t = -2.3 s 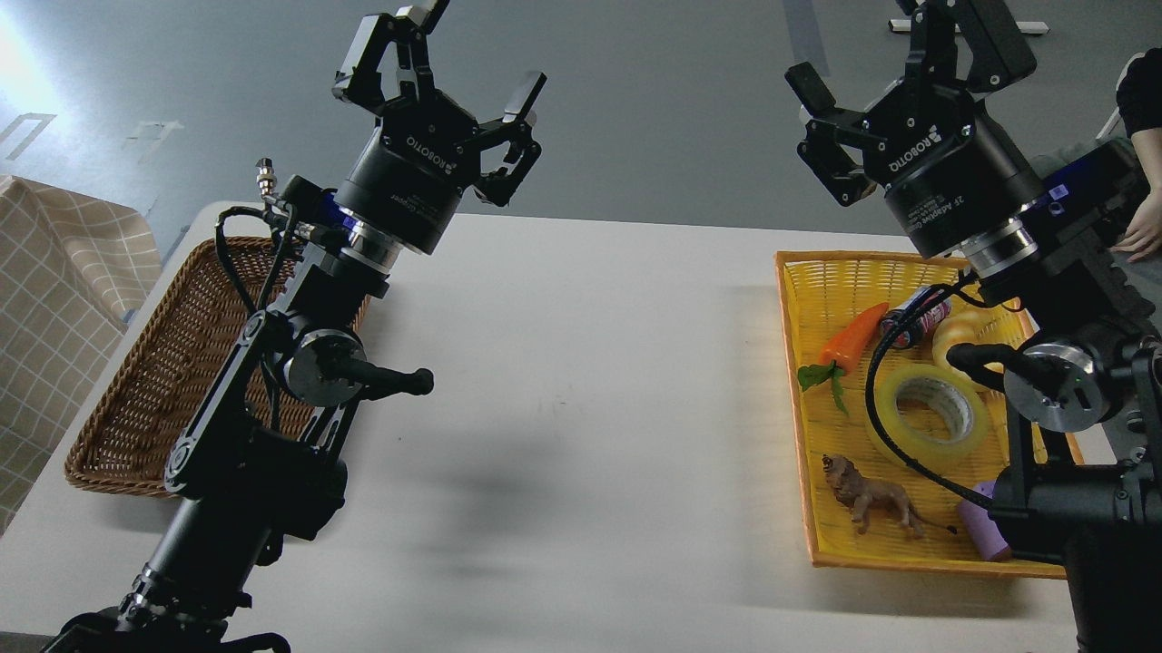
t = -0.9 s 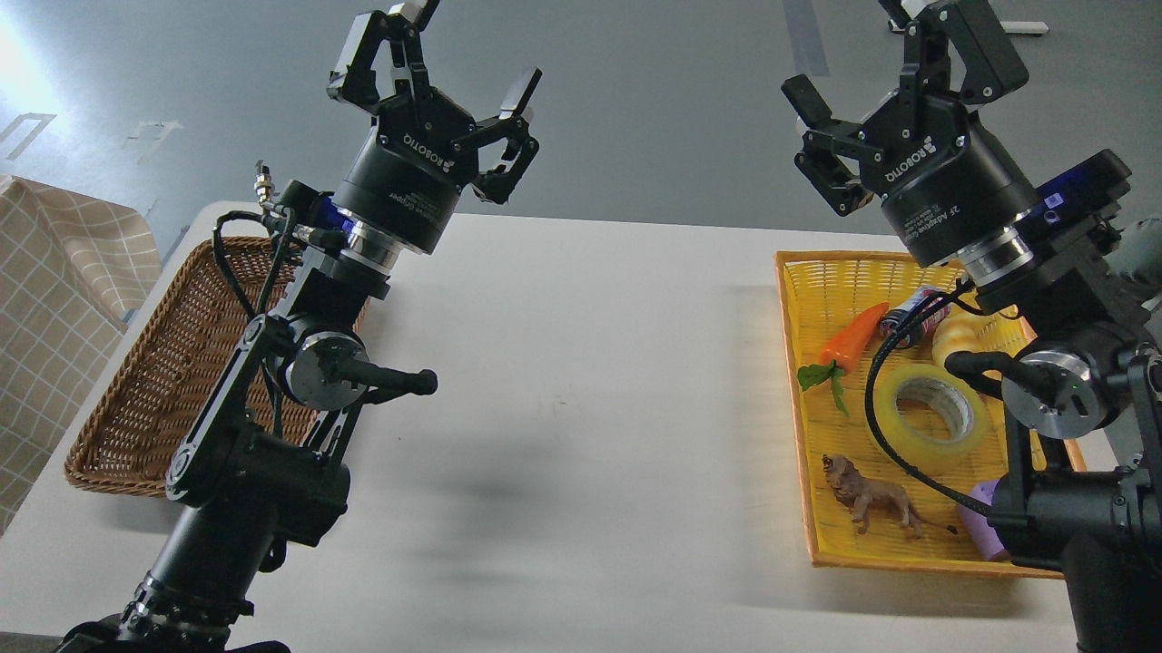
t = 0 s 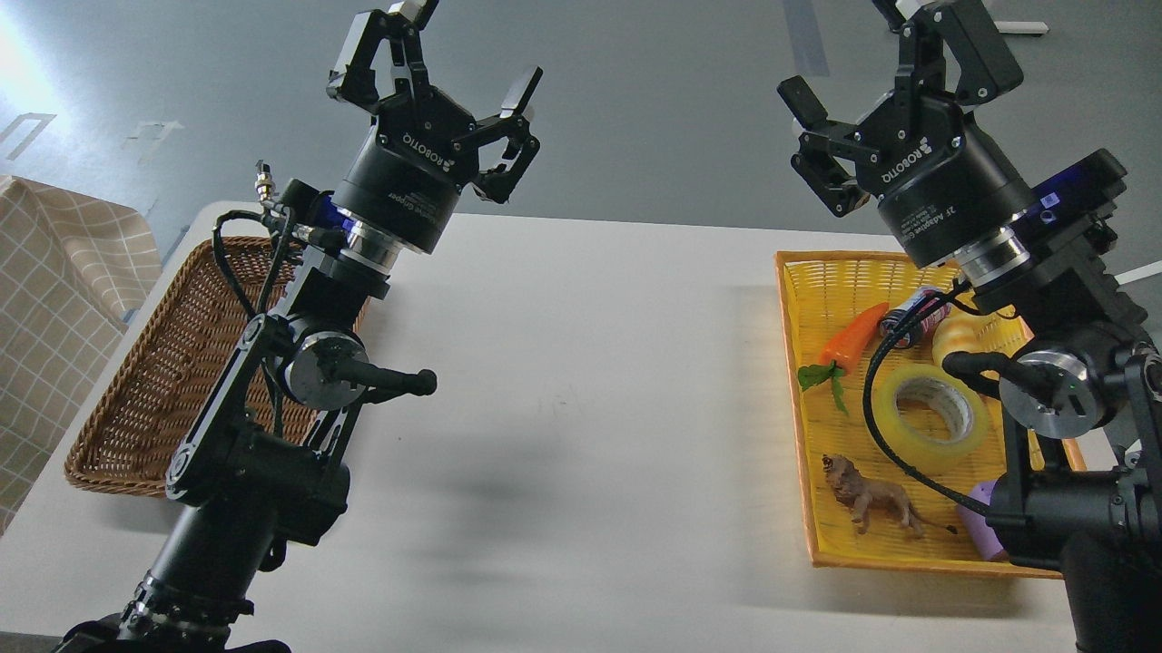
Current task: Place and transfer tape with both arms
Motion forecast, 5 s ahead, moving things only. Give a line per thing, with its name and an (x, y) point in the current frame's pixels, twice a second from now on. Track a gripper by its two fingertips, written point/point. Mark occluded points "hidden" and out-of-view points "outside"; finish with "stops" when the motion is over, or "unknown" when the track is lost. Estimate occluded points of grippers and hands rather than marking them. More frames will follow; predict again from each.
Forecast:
robot's left gripper: outside/(526, 61) outside/(525, 61) outside/(522, 62) outside/(525, 64) outside/(513, 63) outside/(515, 59) outside/(516, 65) outside/(514, 76) outside/(508, 77) stops
robot's right gripper: outside/(791, 74) outside/(789, 76) outside/(793, 71) (986, 35)/(957, 117) outside outside (996, 354)/(1060, 375) (954, 376)/(1017, 394) (947, 384)/(1007, 399) (943, 397)/(995, 409) (935, 391)/(983, 402)

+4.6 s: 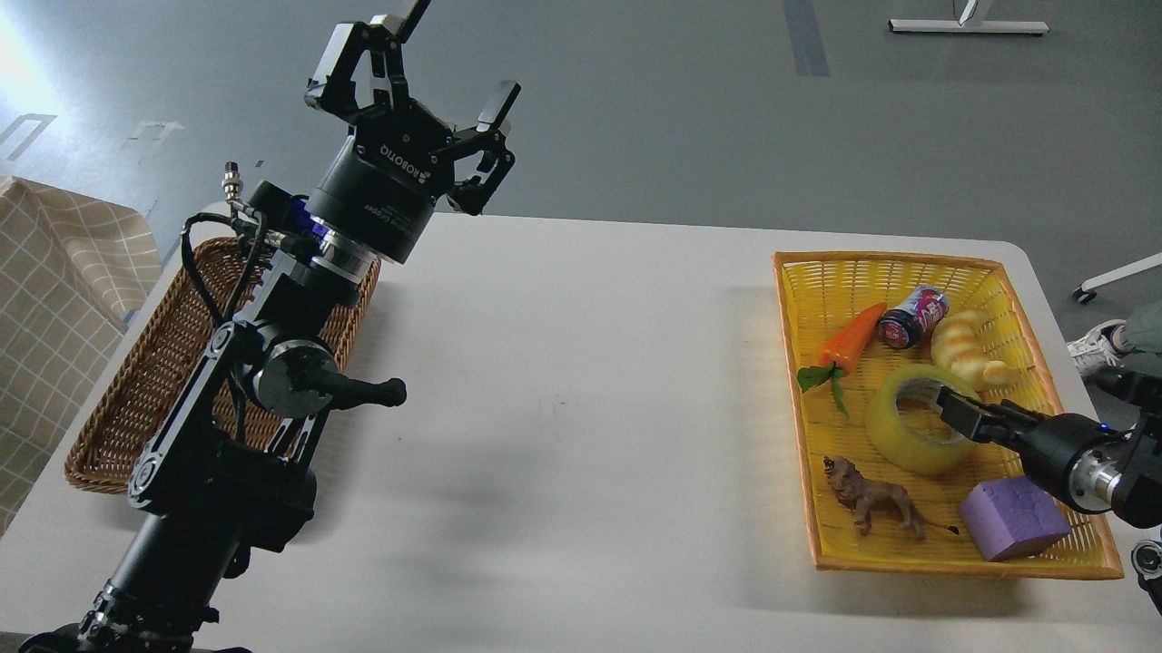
yellow tape roll: (928, 417) (926, 417) (921, 414) (927, 372) (825, 210) (607, 220) (566, 329) (568, 376) (575, 395) stops
robot's left gripper: outside/(504, 78) outside/(499, 78) outside/(492, 80) outside/(494, 83) (417, 1)/(496, 85) outside/(478, 79) outside/(466, 73) outside/(462, 71) outside/(454, 73) outside/(452, 74) outside/(434, 68)
robot's right gripper: (942, 394)/(990, 405) (934, 394)/(978, 404) (940, 400)/(959, 403) (971, 385)/(976, 385) (907, 168)/(912, 169) (614, 204)/(619, 203) (589, 320)/(594, 318) (593, 357)/(600, 354) (578, 376)/(628, 355) (581, 238)/(648, 225) (680, 22)/(686, 97)

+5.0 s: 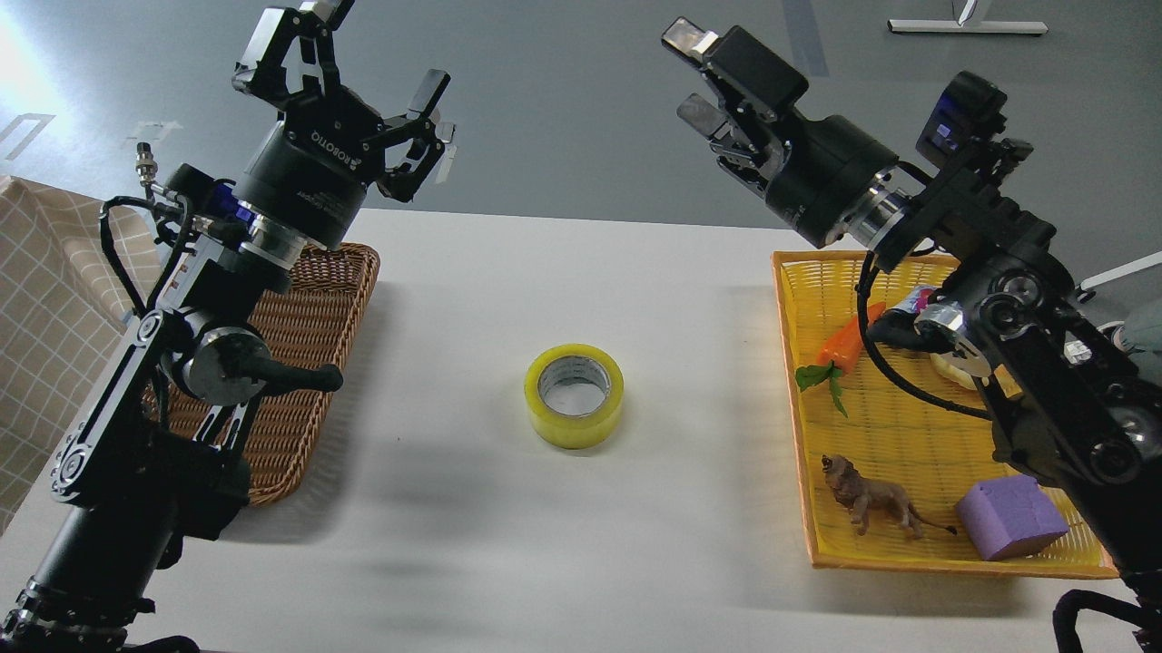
robot's left gripper: outside/(434, 68) outside/(431, 49) outside/(393, 12) (540, 243)/(477, 232) (583, 309)/(520, 301) (582, 362)/(521, 359) (578, 351)/(516, 345) (557, 358)/(496, 342) (568, 373)/(515, 354) (556, 383)/(532, 373) (541, 376)/(541, 376)
robot's right gripper: (684, 19)/(687, 96) outside/(819, 2) outside outside outside outside outside outside outside outside outside

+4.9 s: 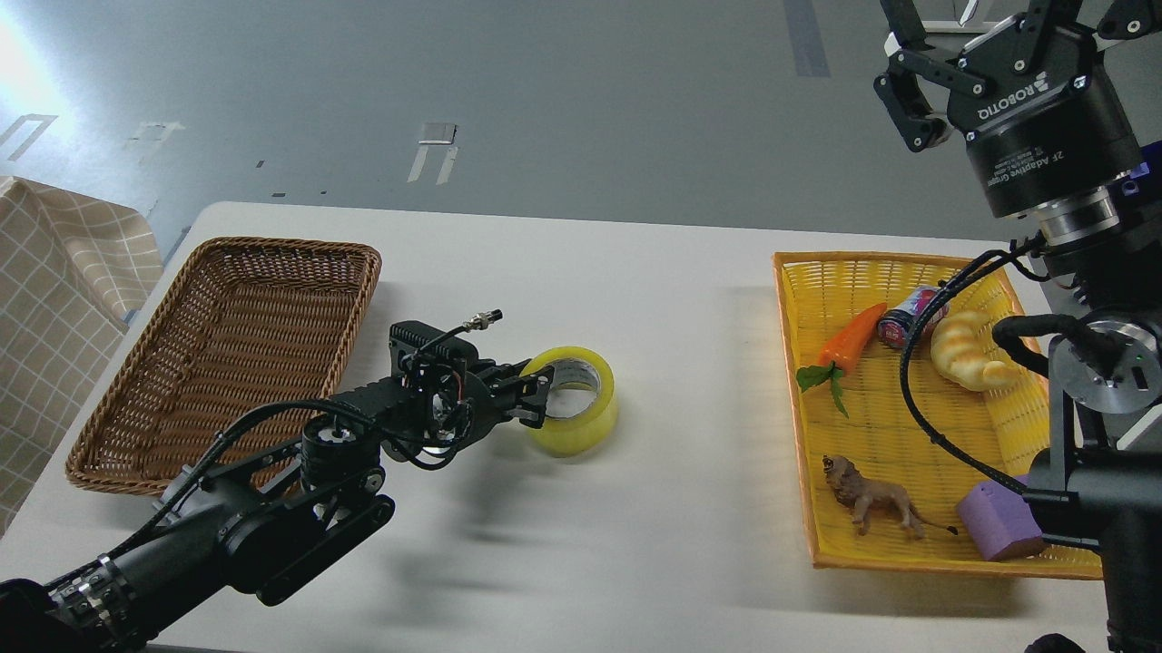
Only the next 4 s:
yellow tape roll: (566, 401) (572, 332) (437, 224) (266, 232) (211, 308) (235, 347) (247, 365) stops
robot's left gripper: (541, 377)/(541, 377) (559, 332)/(559, 332) (408, 166)/(408, 166) (200, 222)/(200, 222) (171, 286)/(171, 286) (211, 327)/(201, 325) (232, 320)/(164, 310) (295, 127)/(269, 164) outside/(441, 15)
robot's right gripper: outside outside outside outside outside outside outside/(888, 5) outside/(876, 18) outside/(838, 31)

